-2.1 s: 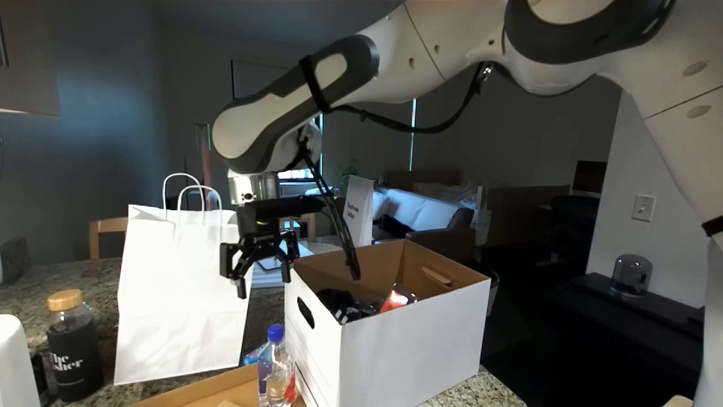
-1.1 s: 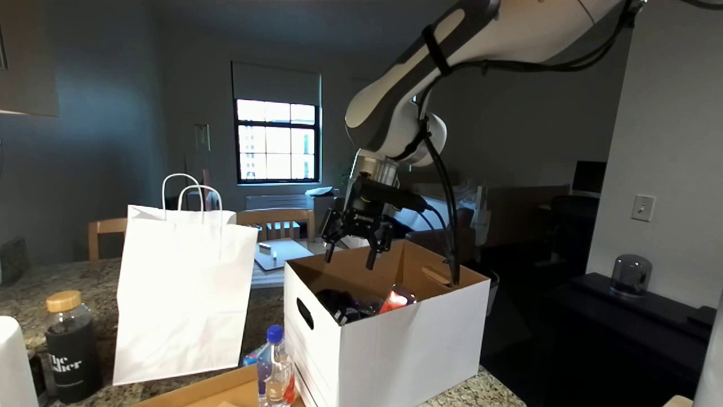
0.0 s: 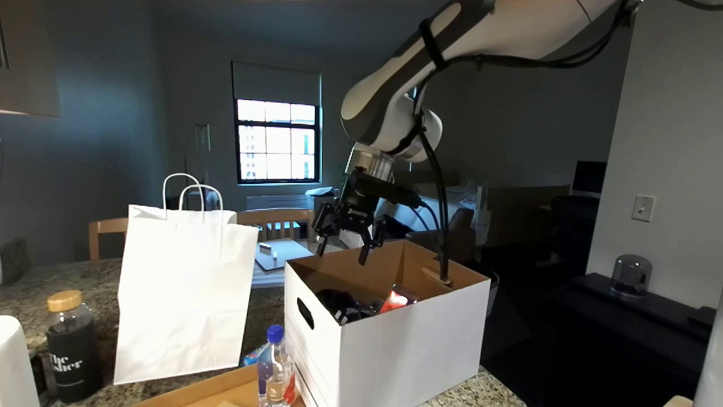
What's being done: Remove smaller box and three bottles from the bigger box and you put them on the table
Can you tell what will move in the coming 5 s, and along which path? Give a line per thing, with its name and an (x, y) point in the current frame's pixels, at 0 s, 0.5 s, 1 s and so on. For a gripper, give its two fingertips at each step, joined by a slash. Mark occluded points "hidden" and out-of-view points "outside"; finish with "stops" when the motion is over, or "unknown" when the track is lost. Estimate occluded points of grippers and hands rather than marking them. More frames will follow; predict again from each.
water bottle with red flower label: (383, 315) (383, 315) (383, 315) (383, 315) (383, 315) (383, 315) (383, 315) (383, 315) (383, 313) (383, 312) (381, 300)
gripper: (360, 264)/(321, 257) (372, 254)/(336, 249) (401, 250)/(374, 252) (405, 245)/(383, 247) (405, 245)/(383, 247) (398, 254)/(377, 258) (407, 277)/(390, 282) (422, 301)/(411, 307) (417, 301)/(409, 305) (416, 301)/(409, 305) (415, 291)/(408, 295)

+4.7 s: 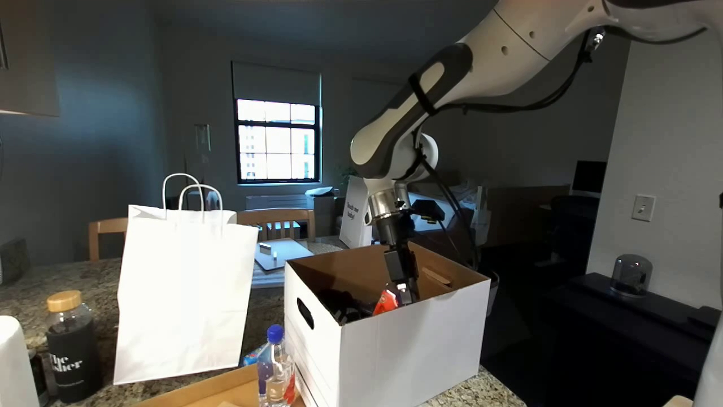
water bottle with red flower label: (383, 312) (380, 293) (377, 275) (350, 268) (320, 263) (288, 262) (232, 328) (237, 362) (270, 406) stops
gripper: (416, 301)/(409, 304) (414, 284)/(407, 288) (411, 259)/(403, 263) (399, 224)/(390, 222) (390, 218)/(381, 216) (334, 252)/(321, 255) (281, 309)/(259, 326) (259, 331)/(230, 354) (255, 338)/(215, 370) (266, 334)/(227, 364) (304, 271)/(266, 291)

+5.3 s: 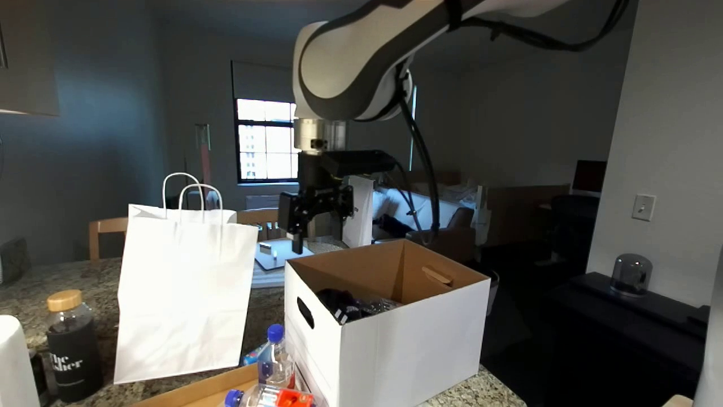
gripper: (336, 240)/(300, 253) (401, 236)/(371, 244) (430, 256)/(405, 265) (427, 261)/(403, 270) (426, 261)/(402, 270) (402, 277)/(378, 289) (394, 278)/(372, 295) (398, 279)/(379, 299) (390, 276)/(370, 295) (369, 287)/(340, 298) (368, 284)/(337, 288)

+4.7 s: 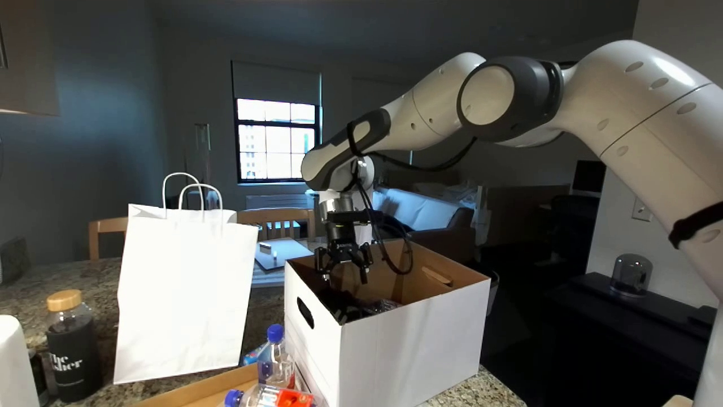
clear bottle with blue cap: (380, 314) (380, 314) (380, 314) (380, 314) (380, 314) (379, 316) (377, 317) (372, 309) (365, 294) (351, 278) (328, 256)
gripper: (364, 284)/(333, 291) (375, 292)/(344, 297) (387, 298)/(355, 305) (397, 301)/(364, 309) (396, 305)/(363, 313) (393, 310)/(364, 318) (384, 313)/(366, 318) (369, 294)/(355, 297) (362, 275)/(348, 278) (350, 260)/(336, 261) (330, 237)/(316, 238)

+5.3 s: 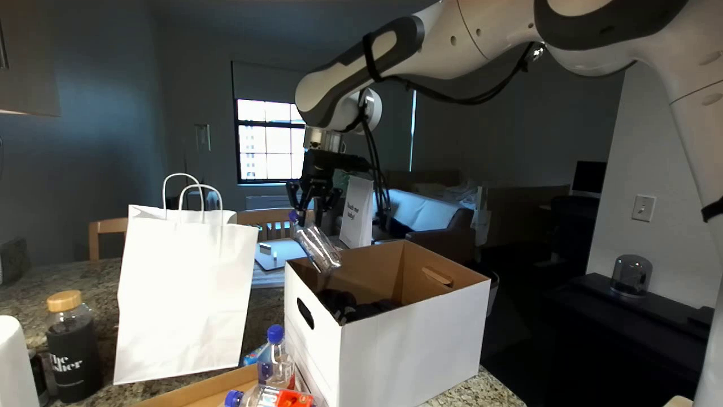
clear bottle with blue cap: (315, 244) (289, 243) (262, 241) (244, 258) (219, 302) (197, 330) (180, 340) (164, 351) (146, 395) (144, 406) (146, 406)
gripper: (316, 226)/(302, 226) (293, 211)/(278, 210) (264, 211)/(247, 210) (246, 231)/(227, 232) (228, 274)/(206, 277) (199, 330)/(175, 338) (172, 351)/(148, 361) (174, 324)/(151, 330) (177, 321)/(155, 327) (172, 324)/(149, 330) (216, 338)/(195, 344)

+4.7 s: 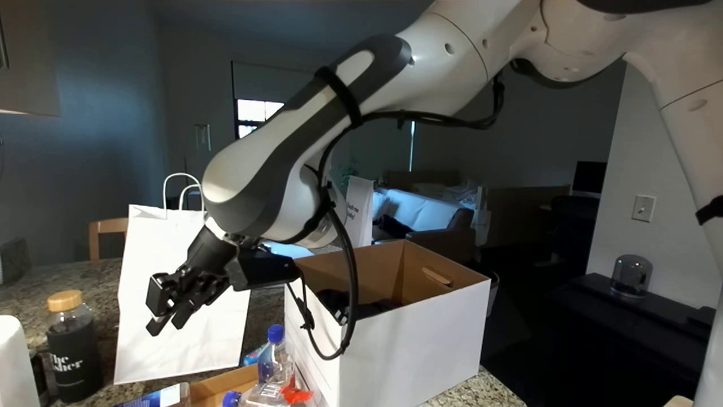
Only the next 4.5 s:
gripper: (174, 326)/(151, 331) (228, 338)/(207, 345) (198, 325)/(172, 333) (219, 265)/(166, 274) (279, 229)/(228, 234) (332, 211)/(289, 216) (380, 219)/(340, 227) (405, 212)/(369, 219) (412, 229)/(378, 234) (410, 239)/(376, 245)

